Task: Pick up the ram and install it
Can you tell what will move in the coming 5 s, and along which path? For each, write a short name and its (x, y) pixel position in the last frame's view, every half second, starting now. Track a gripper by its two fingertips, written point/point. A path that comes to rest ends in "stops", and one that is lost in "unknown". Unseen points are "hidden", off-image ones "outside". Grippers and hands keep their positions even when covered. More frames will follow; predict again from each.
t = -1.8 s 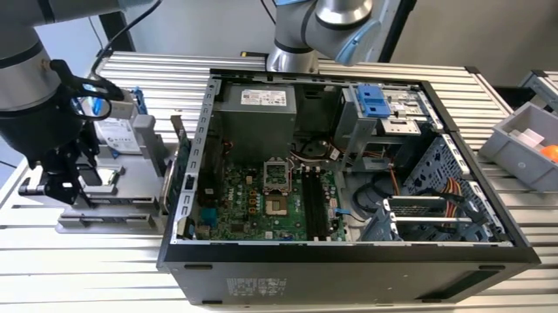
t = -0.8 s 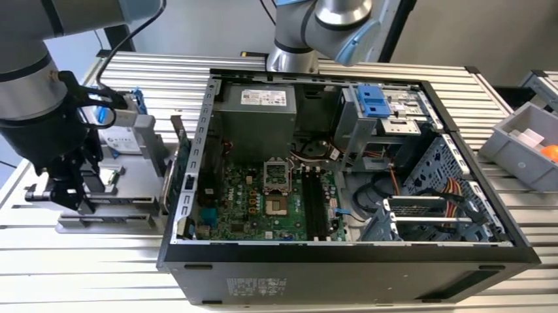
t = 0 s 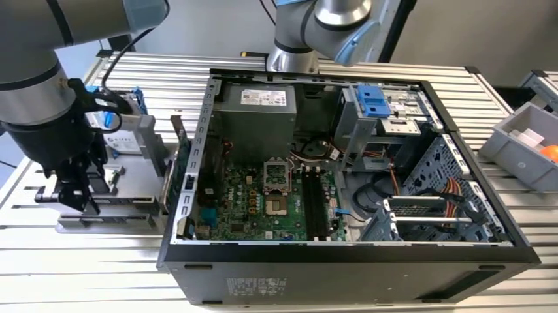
gripper: (104, 177)/(84, 222) (107, 178)/(87, 222) (108, 180)/(88, 224) (107, 185)/(88, 230) (107, 188)/(88, 234) (109, 190)/(89, 236) (110, 192)/(90, 237) (111, 194)/(92, 239) stops

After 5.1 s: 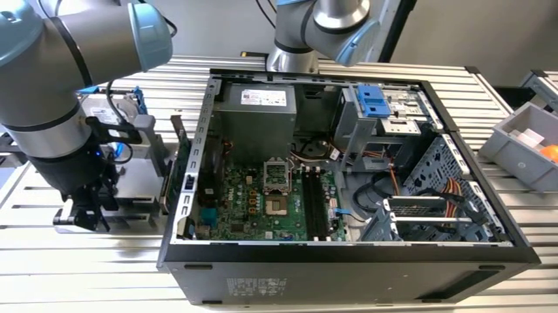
gripper: (114, 195)/(94, 240) (114, 195)/(94, 240) (114, 195)/(94, 240) (114, 195)/(94, 240) (114, 195)/(94, 240) (114, 195)/(95, 240) (114, 195)/(95, 240) (114, 196)/(95, 240) (114, 196)/(95, 240) (108, 221)/(108, 221) (108, 221)/(108, 221)

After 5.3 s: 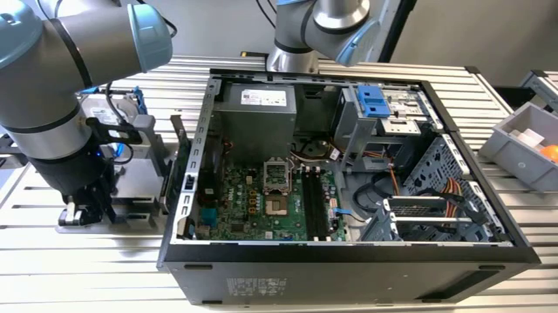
ram stick: (107, 218) (107, 218) (107, 218) (107, 218) (107, 217) (105, 216) (104, 215) (103, 213) (102, 211) (101, 209) (101, 206)
gripper: (108, 221)/(108, 221) (108, 221)/(108, 221) (108, 221)/(108, 221) (107, 220)/(107, 220) (106, 219)/(106, 219) (105, 218)/(105, 218) (104, 216)/(104, 216) (103, 215)/(103, 215) (102, 214)/(102, 214) (103, 210)/(103, 210) (103, 205)/(103, 205)

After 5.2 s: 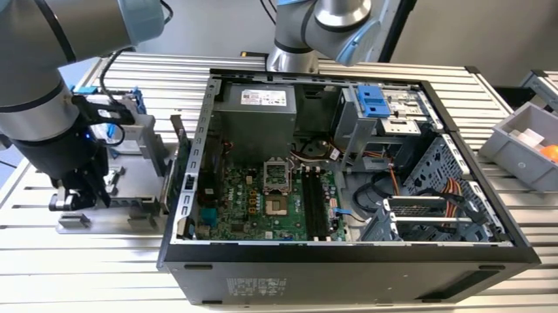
ram stick: (100, 205) (98, 201) (97, 199) (96, 198) (95, 196) (94, 195) (93, 193) (91, 192) (90, 191) (88, 189) (87, 187)
gripper: (102, 204)/(102, 204) (101, 202)/(101, 202) (99, 200)/(99, 200) (98, 199)/(98, 199) (98, 198)/(98, 198) (97, 196)/(97, 196) (96, 196)/(96, 196) (96, 195)/(96, 195) (94, 193)/(94, 193) (93, 191)/(93, 191) (91, 188)/(91, 188)

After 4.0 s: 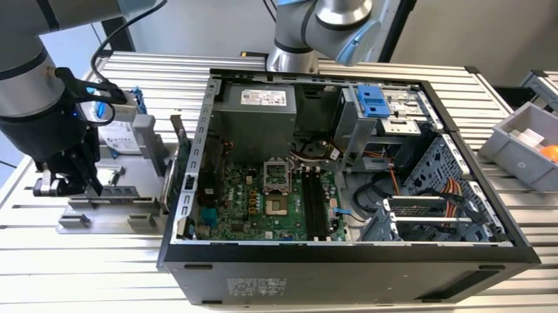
ram stick: (90, 191) (88, 189) (87, 187) (85, 185) (83, 181) (80, 178) (78, 175) (75, 172) (73, 168) (70, 165) (67, 162)
gripper: (94, 193)/(94, 193) (93, 191)/(93, 191) (91, 188)/(91, 188) (89, 186)/(89, 186) (87, 182)/(87, 182) (84, 179)/(84, 179) (82, 176)/(82, 176) (80, 172)/(80, 172) (77, 169)/(77, 169) (74, 165)/(74, 165) (72, 162)/(72, 162)

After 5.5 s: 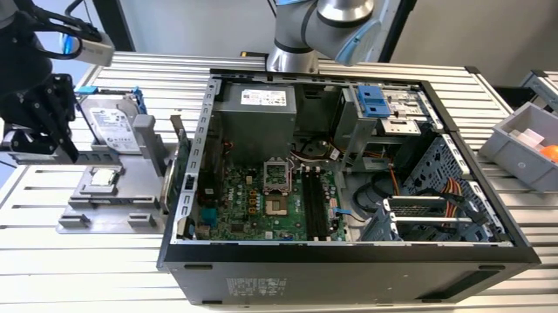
ram stick: (65, 158) (63, 155) (61, 152) (59, 150) (60, 149) (61, 147) (62, 146) (63, 145) stops
gripper: (70, 159)/(70, 159) (67, 155)/(67, 155) (65, 152)/(65, 152) (63, 149)/(63, 149) (61, 146)/(61, 146) (60, 145)/(60, 145) (60, 145)/(60, 145) (67, 145)/(67, 145) (72, 145)/(72, 145) (71, 144)/(71, 144) (69, 141)/(69, 141)

